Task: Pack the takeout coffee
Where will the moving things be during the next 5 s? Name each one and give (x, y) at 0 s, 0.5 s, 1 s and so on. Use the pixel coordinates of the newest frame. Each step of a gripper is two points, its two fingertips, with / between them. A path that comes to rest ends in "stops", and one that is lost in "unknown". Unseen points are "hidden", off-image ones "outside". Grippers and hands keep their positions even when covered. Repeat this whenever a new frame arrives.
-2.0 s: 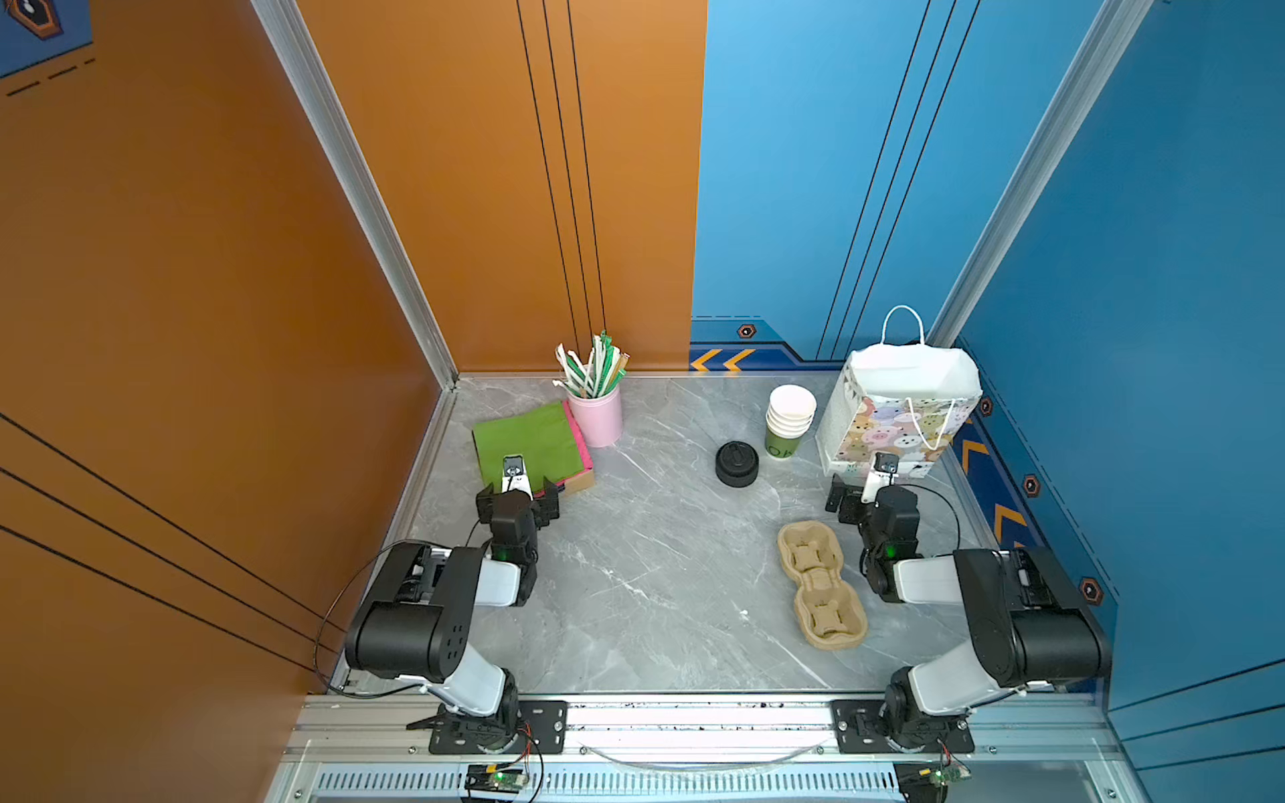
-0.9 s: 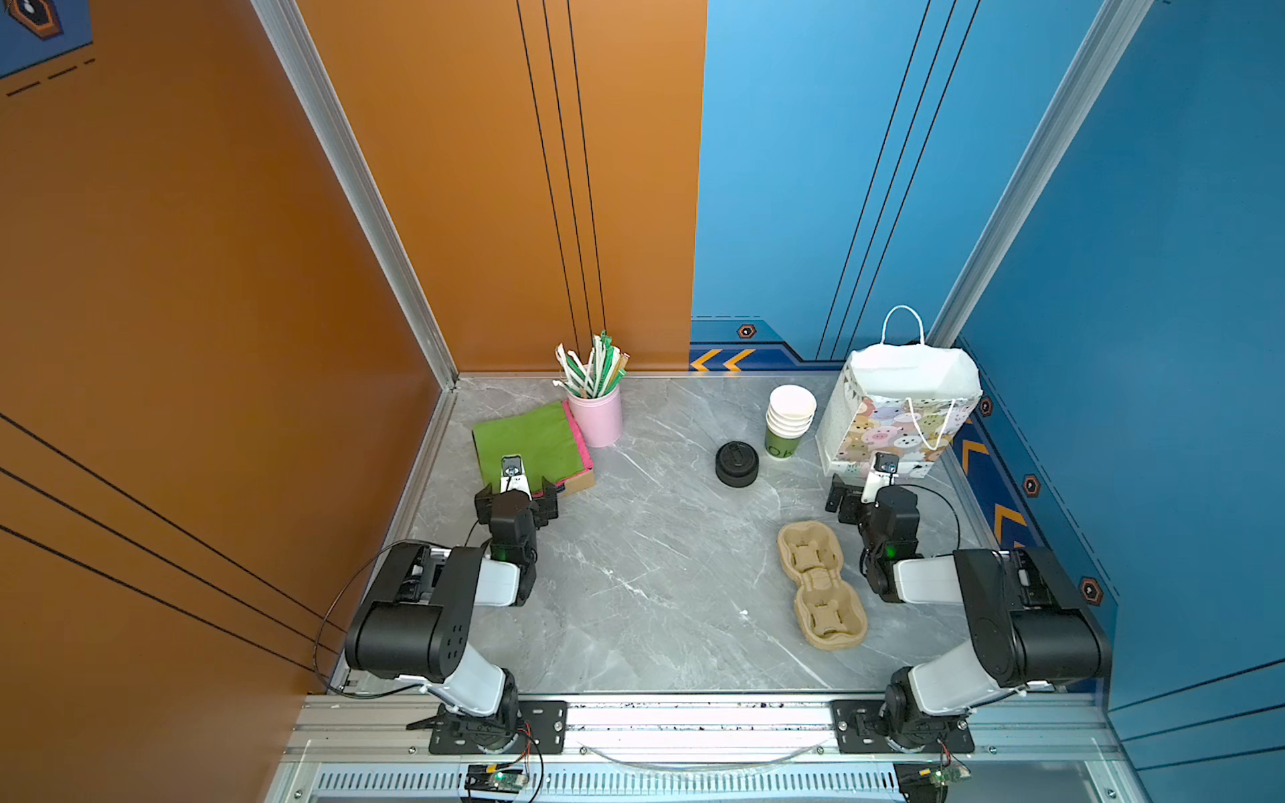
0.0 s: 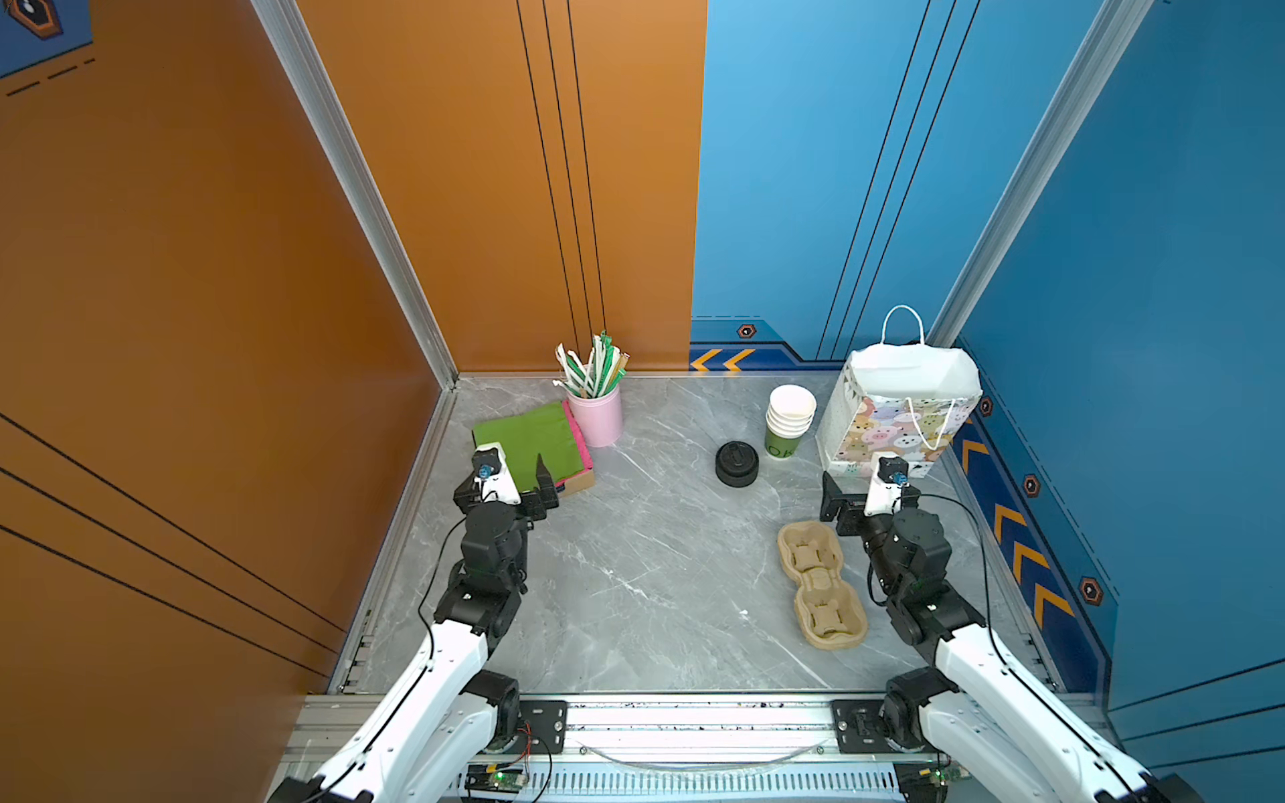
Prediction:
white paper cup: (791, 412) (791, 412) (787, 415) (787, 416) (791, 416) (793, 415) (793, 414) (793, 410) (794, 402) (771, 409) (691, 500)
left gripper: (464, 480)/(540, 456) (540, 488)/(590, 494) (563, 503)/(609, 520) stops
right gripper: (825, 472)/(902, 482) (779, 424)/(819, 430) (766, 424)/(793, 416) (763, 424)/(793, 417) (766, 427)/(796, 419) (767, 427)/(797, 419) (769, 424)/(799, 416) (772, 422)/(802, 414) (773, 411)/(803, 403) (750, 420)/(779, 415) (678, 508)/(702, 523)

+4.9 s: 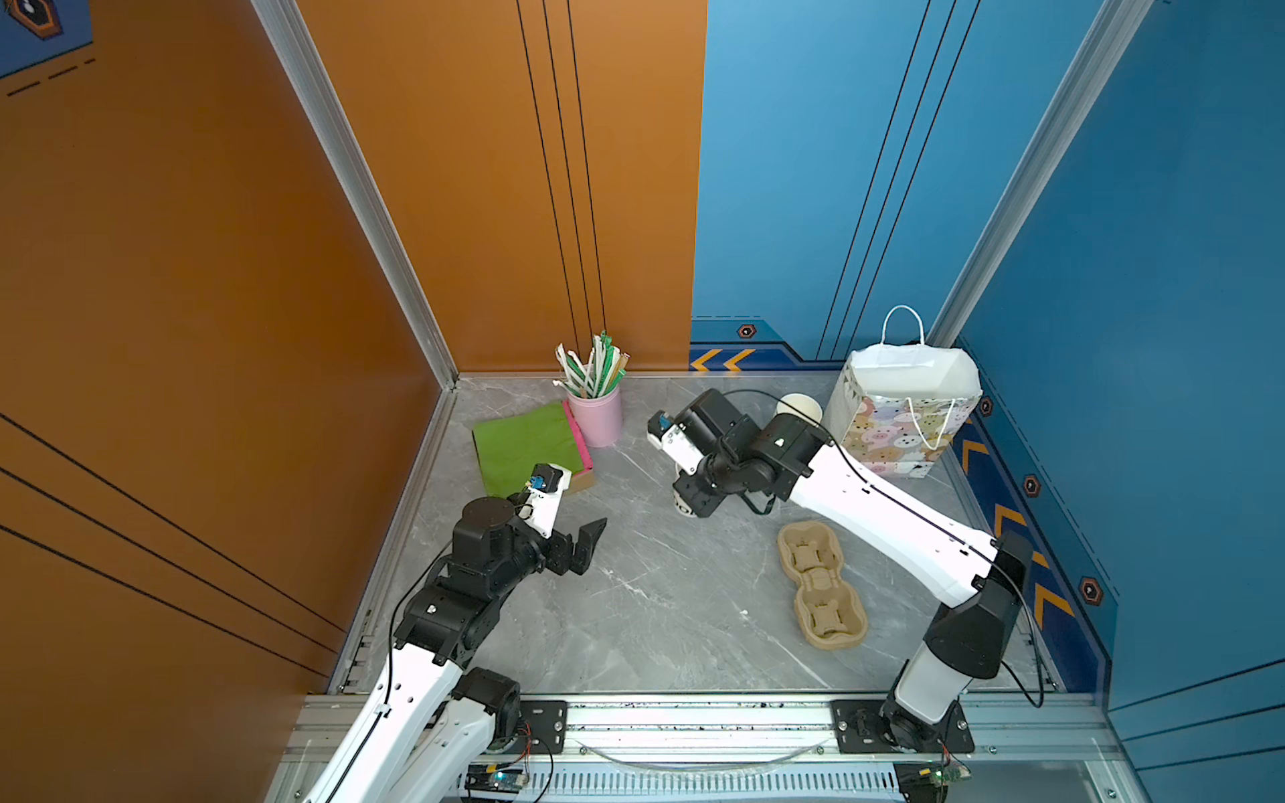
white paper cup: (691, 500) hidden hidden (675, 552) stops
black cup lid: hidden (737, 460) (737, 460) (737, 460) (737, 460) (737, 460) (737, 460) (737, 460) (737, 454) (739, 436) (705, 469)
right gripper: (681, 500)/(705, 514) (659, 560)/(685, 578) (655, 566)/(681, 584) (650, 534)/(677, 554) (711, 460)/(743, 460) (716, 466)/(751, 463) (718, 469)/(753, 465) (719, 470)/(753, 466) (721, 462)/(755, 460) (725, 443)/(757, 446) (692, 474)/(721, 488)

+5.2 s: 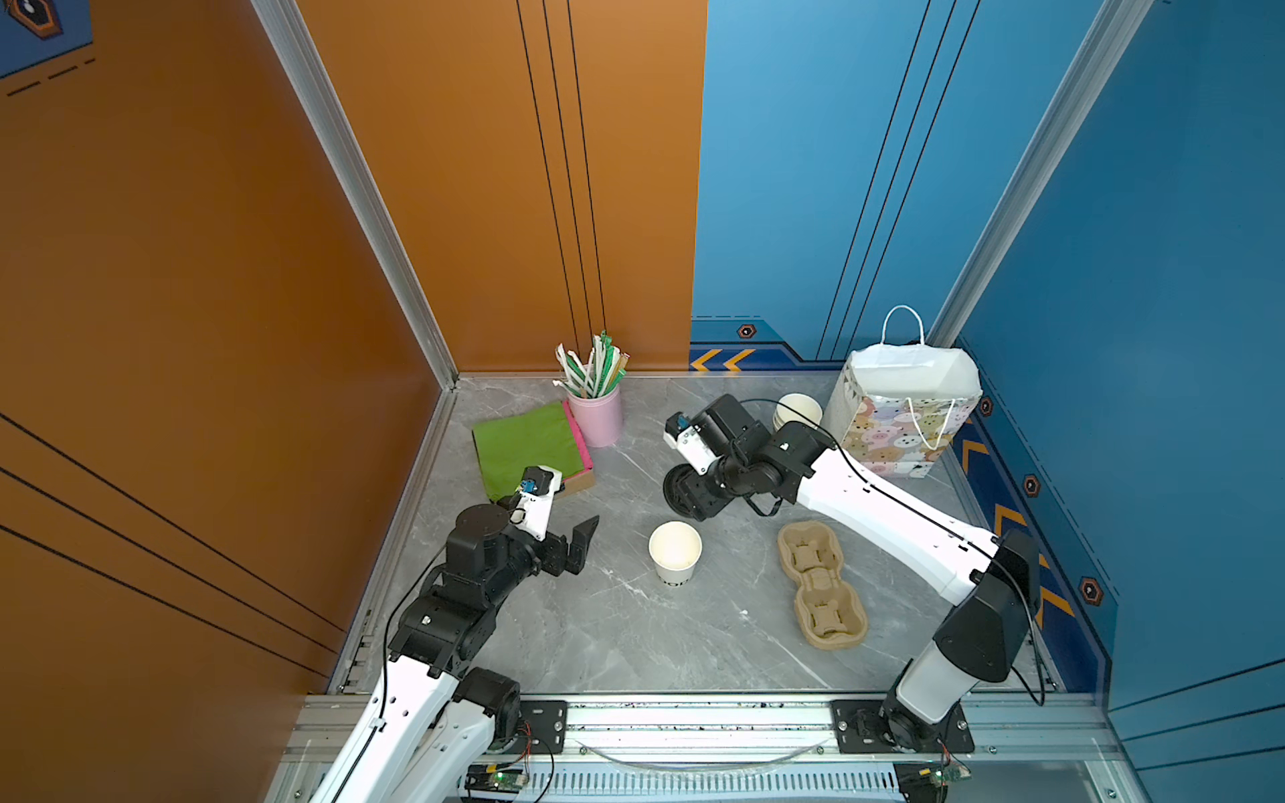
black cup lid: (687, 490) (673, 538) stops
left gripper: (554, 504)/(600, 516) (554, 504)/(600, 516) (554, 504)/(600, 516) (554, 504)/(600, 516) (554, 504)/(600, 516) (554, 504)/(600, 516) (554, 504)/(600, 516) (554, 504)/(600, 516) (554, 504)/(600, 516) (565, 502)/(604, 511) (604, 507)/(622, 516)
right gripper: (675, 494)/(703, 512) (659, 542)/(687, 560) stops

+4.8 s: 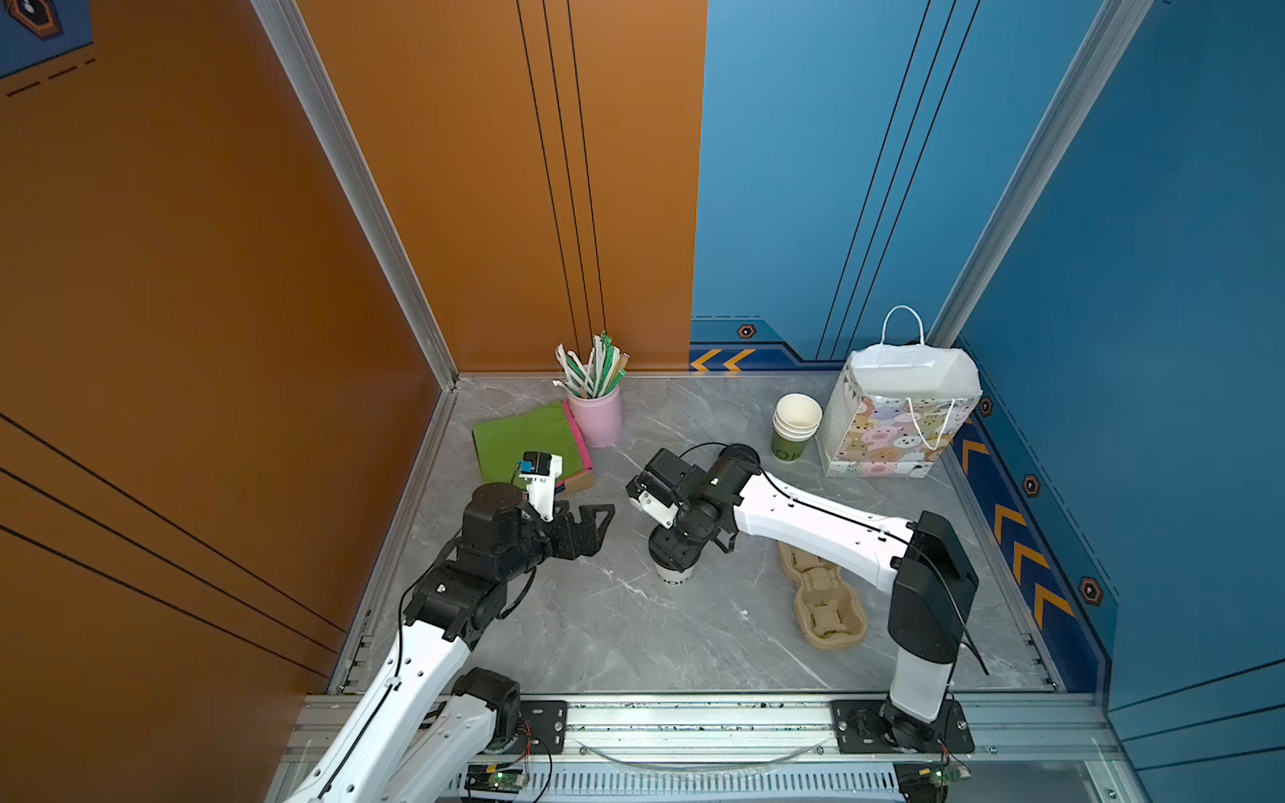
left gripper: (594, 504)/(614, 510) (615, 510)/(632, 523) (637, 516)/(651, 534) (651, 525)/(660, 548) (662, 532)/(666, 560) (666, 530)/(670, 558) (668, 532)/(672, 562) stops
right gripper: (657, 546)/(685, 564) (659, 547)/(689, 563) (661, 548)/(693, 562) (661, 548)/(693, 562) (661, 548)/(693, 562) (662, 546)/(693, 562) (664, 550)/(695, 564) (667, 554)/(697, 570) (680, 528)/(708, 548) stops

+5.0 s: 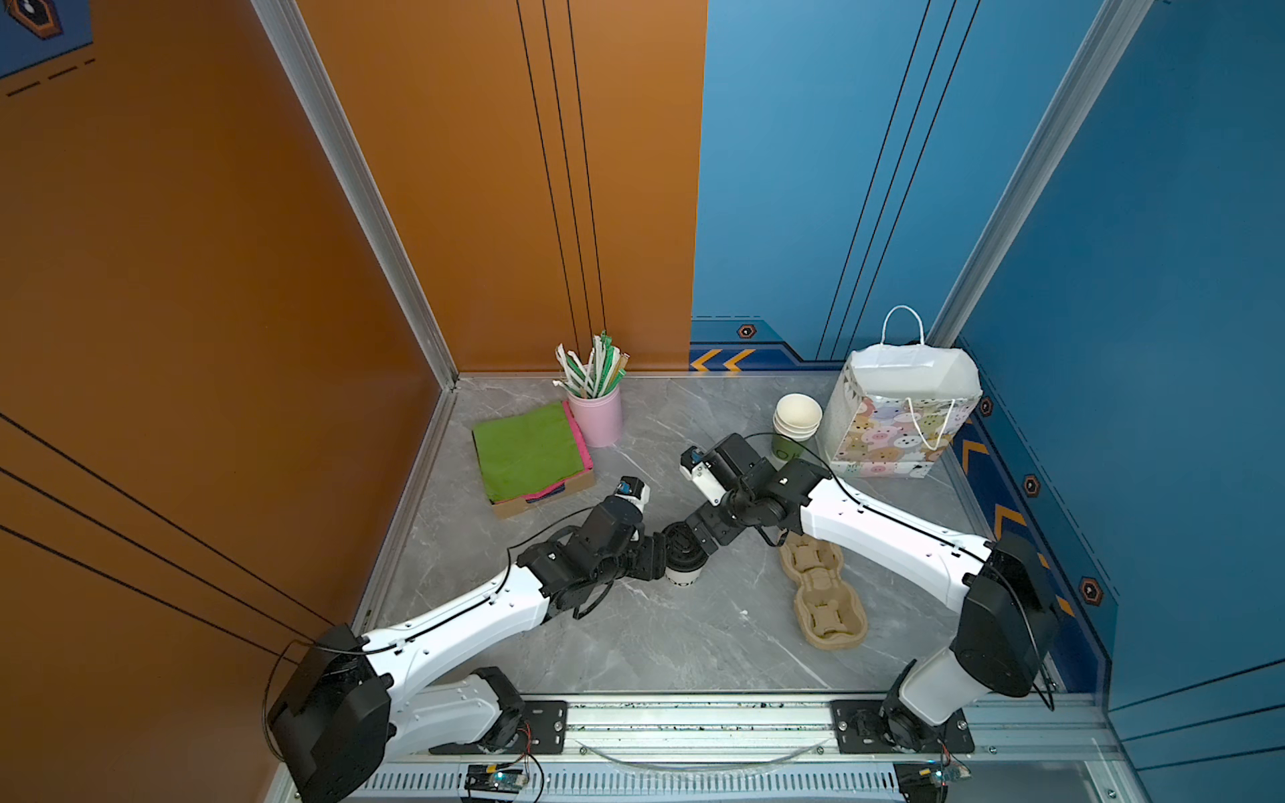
white paper cup: (683, 554) (683, 554) (683, 554) (683, 554) (683, 554) (683, 554) (683, 554) (683, 553) (683, 552) (687, 528) (695, 486)
black cup lid: (683, 544) (683, 544) (683, 544) (683, 544) (683, 544) (683, 544) (683, 544) (683, 543) (683, 542) (687, 518) (697, 474)
left gripper: (675, 538)/(677, 570) (675, 538)/(677, 570) (671, 517)/(664, 550) (652, 507)/(638, 544) (628, 522)/(614, 560) stops
right gripper: (685, 528)/(711, 552) (687, 526)/(713, 552) (688, 511)/(713, 540) (699, 501)/(724, 531) (705, 509)/(731, 539) (677, 550)/(703, 580) (667, 548)/(696, 582) (666, 545)/(696, 578) (667, 542)/(697, 574) (671, 516)/(699, 544) (679, 472)/(707, 494)

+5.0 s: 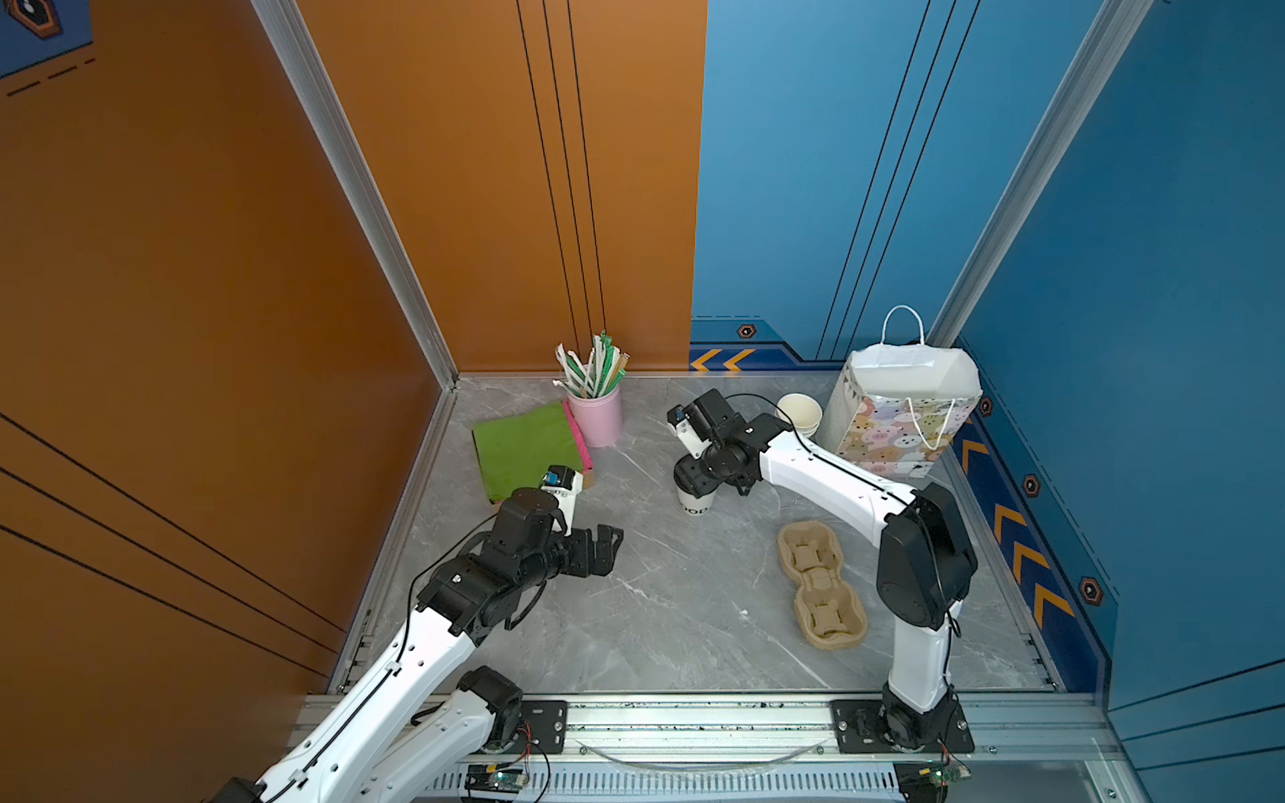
printed white paper bag: (899, 410) (899, 410) (899, 410) (899, 410) (899, 410) (899, 410) (898, 411) (910, 410) (816, 381) (685, 441) (650, 498)
left gripper: (624, 528)/(612, 564) (623, 530)/(611, 566) (622, 532)/(609, 568) (622, 532)/(608, 568) (622, 532)/(608, 568) (621, 532)/(608, 568) (619, 534)/(605, 570) (618, 534)/(604, 570) (618, 534)/(604, 570) (583, 520)/(574, 564) (559, 504)/(553, 554)
right gripper: (679, 472)/(707, 494) (684, 452)/(712, 471) (679, 446)/(708, 468) (675, 439)/(702, 463) (764, 372)/(773, 405) (816, 361)/(824, 391) (831, 379)/(841, 403) (854, 371)/(864, 394) (797, 390)/(820, 416) (704, 465)/(719, 486) (657, 533)/(668, 551)

